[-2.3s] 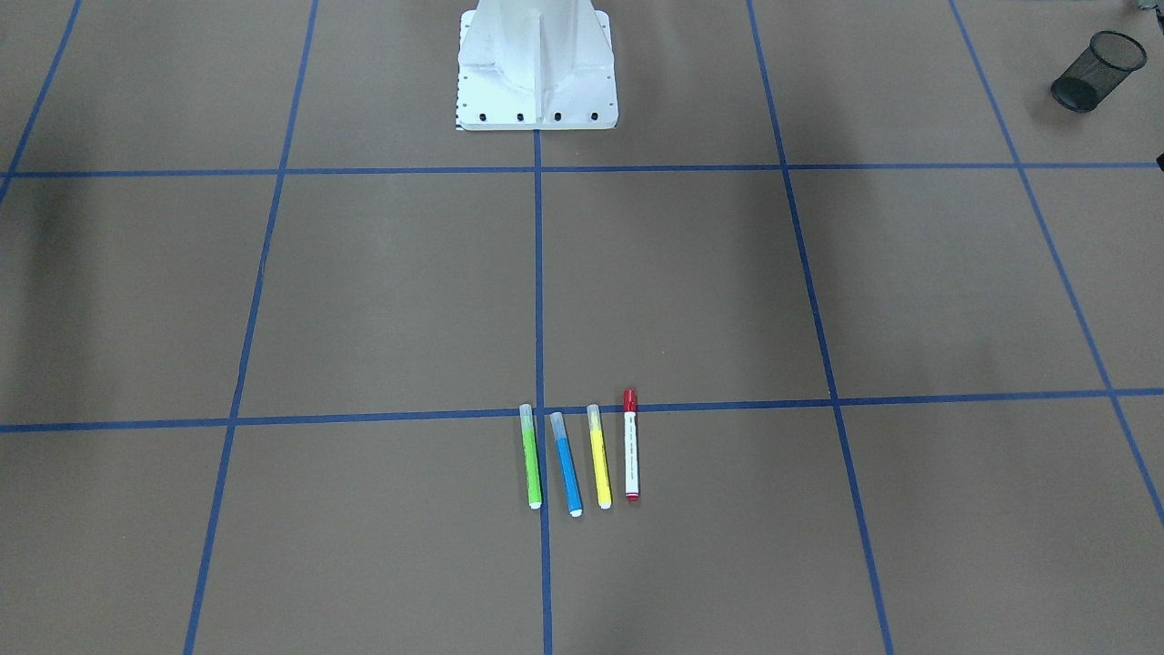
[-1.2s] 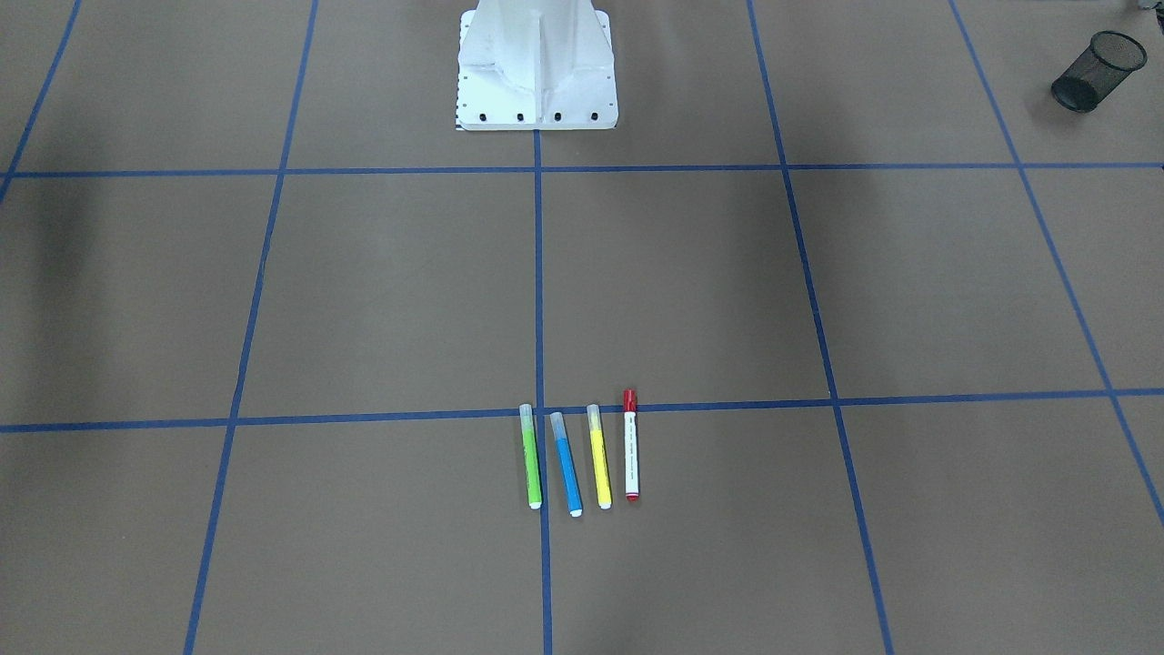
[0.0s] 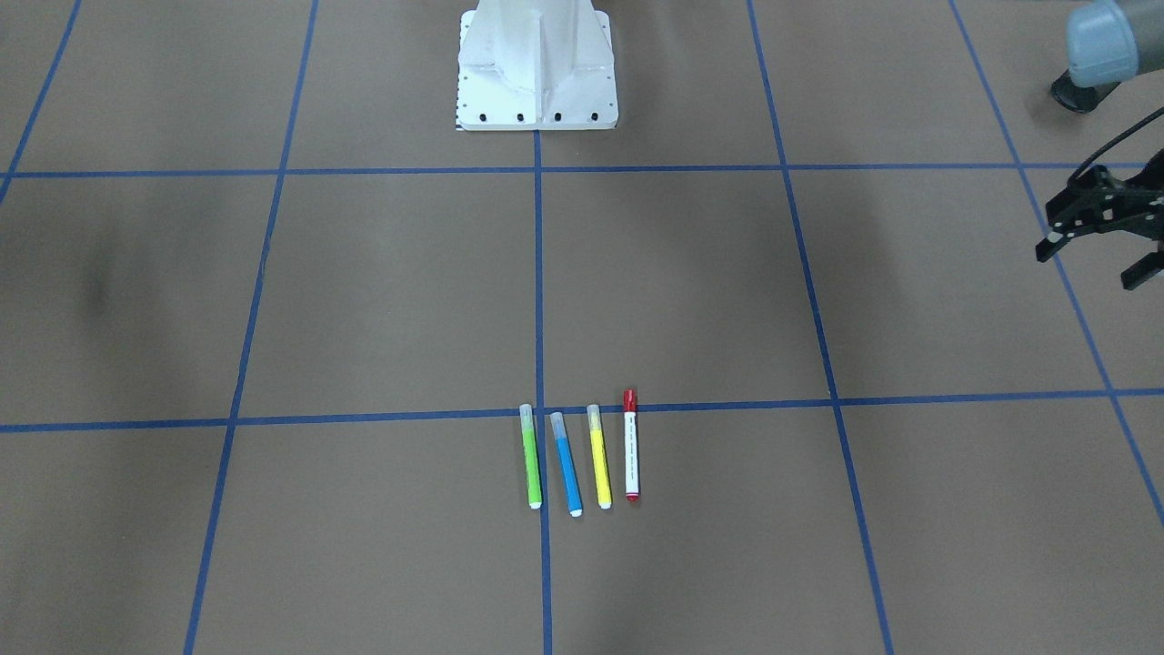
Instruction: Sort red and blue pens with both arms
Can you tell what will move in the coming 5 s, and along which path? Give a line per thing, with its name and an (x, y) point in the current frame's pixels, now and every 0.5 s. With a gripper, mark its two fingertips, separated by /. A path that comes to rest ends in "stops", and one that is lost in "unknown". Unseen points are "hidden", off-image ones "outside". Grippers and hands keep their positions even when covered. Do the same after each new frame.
red and white pen: (631, 446) (631, 446) (631, 446) (631, 446) (631, 446) (631, 446) (631, 446) (632, 446) (633, 446) (635, 446) (731, 365)
right gripper: (1117, 226)/(1148, 233) (972, 291)/(1005, 299) (830, 354)/(865, 363) (718, 397)/(752, 403) (622, 433)/(656, 437) (619, 434)/(651, 436) (617, 435)/(646, 435) (620, 433)/(645, 433) (624, 431)/(643, 431) (627, 430)/(642, 430) (725, 346)/(739, 347)

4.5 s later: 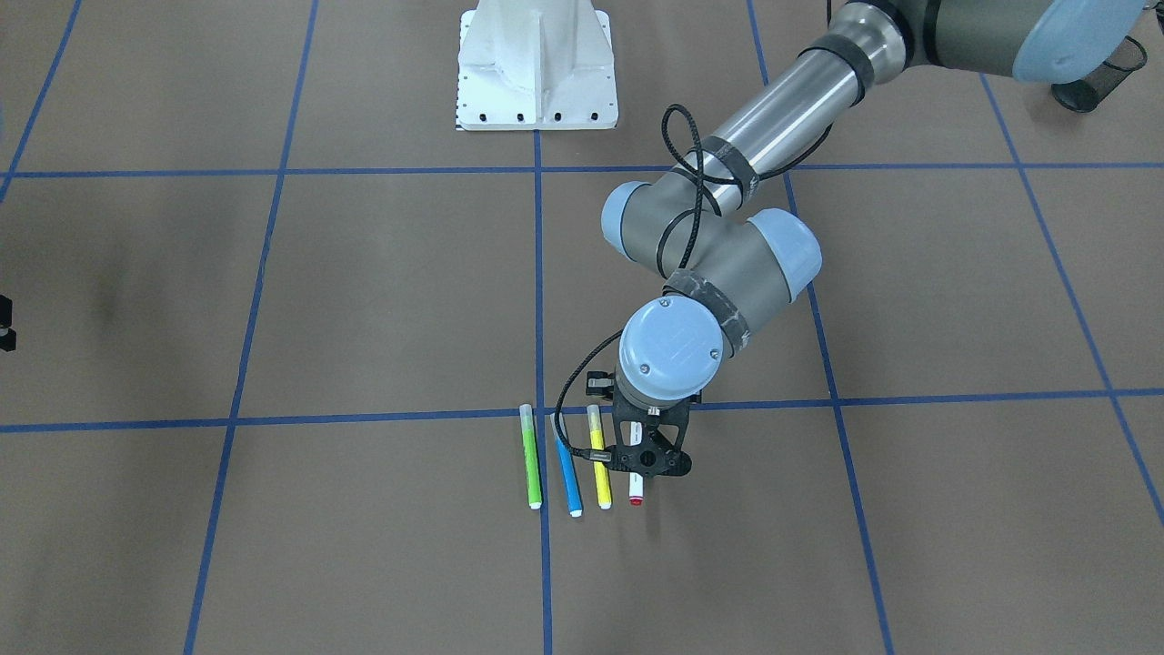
red and white pen: (635, 446) (738, 359) (841, 272) (939, 189) (1020, 117) (1100, 45) (1144, 8) (1151, 6) (1158, 4) (1145, 5) (1131, 25)
right gripper: (628, 429)/(642, 429) (732, 339)/(747, 341) (837, 249)/(851, 252) (935, 165)/(950, 169) (1017, 100)/(1031, 103) (1098, 34)/(1113, 37) (1140, 3)/(1155, 6) (1144, 6)/(1158, 9) (1147, 9)/(1160, 13) (1134, 9)/(1147, 13) (1133, 13)/(1149, 17)

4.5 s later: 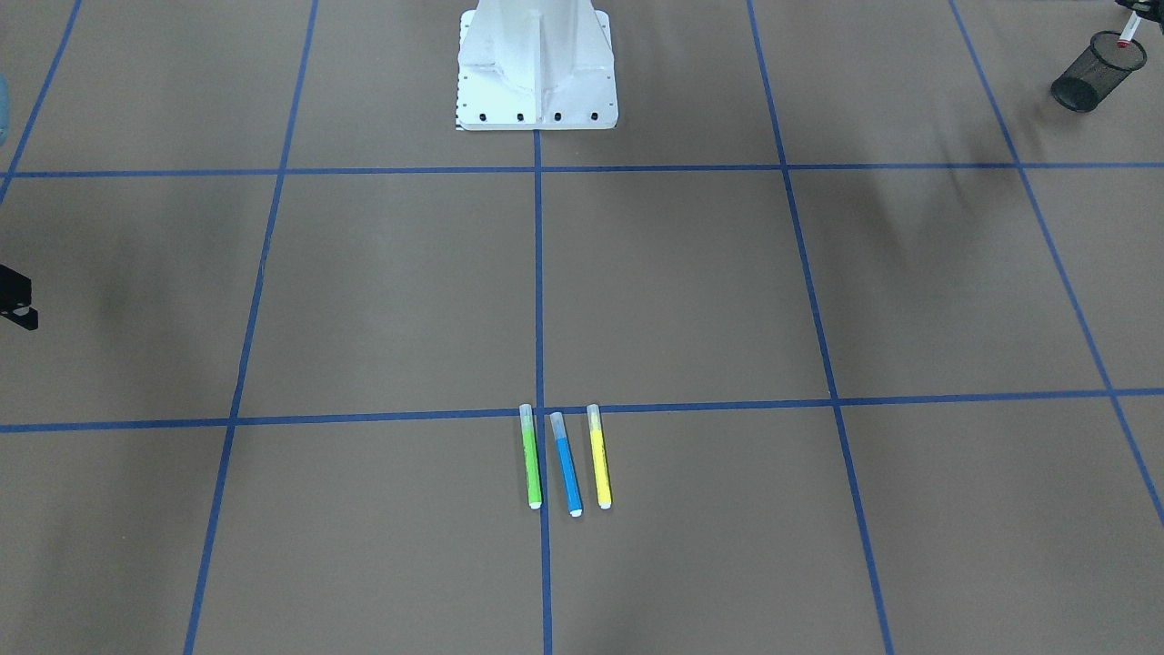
red and white pen: (1144, 5) (1130, 27) (1116, 48) (1109, 58) stops
left gripper: outside outside outside outside outside (4, 329)/(35, 327) (72, 353)/(105, 351) (208, 400)/(244, 397) (327, 419)/(364, 417) (434, 418)/(470, 417) (530, 418)/(566, 418)

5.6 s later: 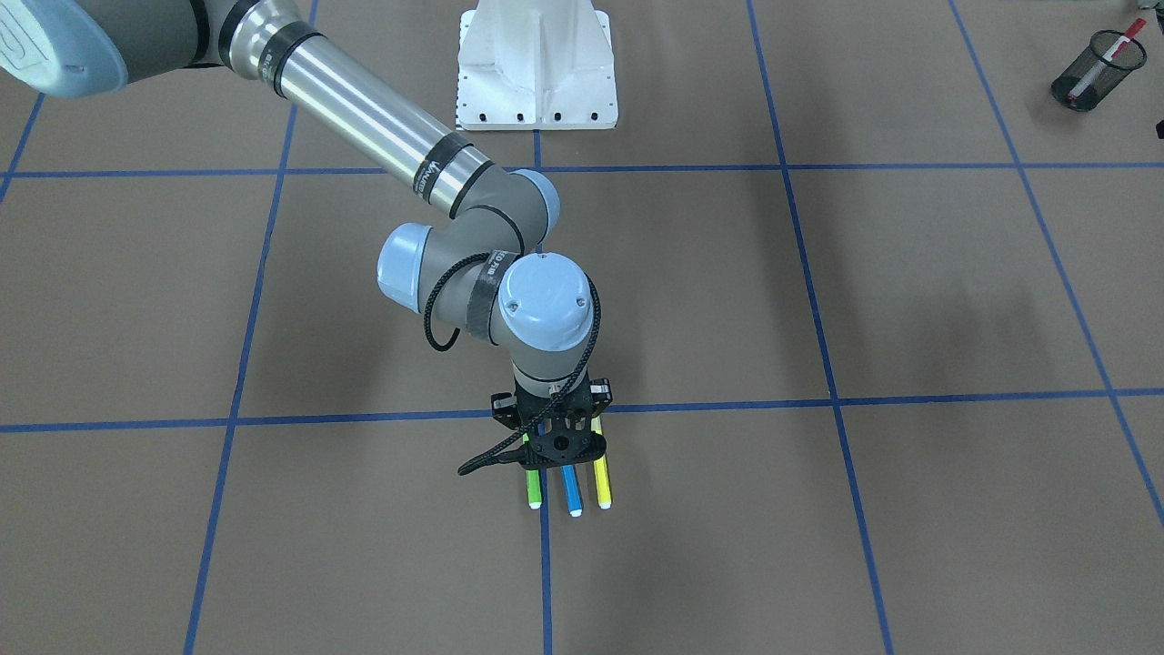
blue pen: (566, 464) (566, 464) (566, 464) (566, 464) (569, 460) (572, 456) (575, 451) (437, 388) (293, 322) (178, 269) hidden
left gripper: (540, 438)/(575, 433) (545, 437)/(578, 431) (550, 436)/(574, 431) (555, 435)/(569, 431) (557, 429)/(572, 425) (559, 423)/(574, 419) (562, 417)/(576, 413) (422, 352)/(437, 348) (275, 283)/(291, 280) (158, 229)/(175, 226) outside

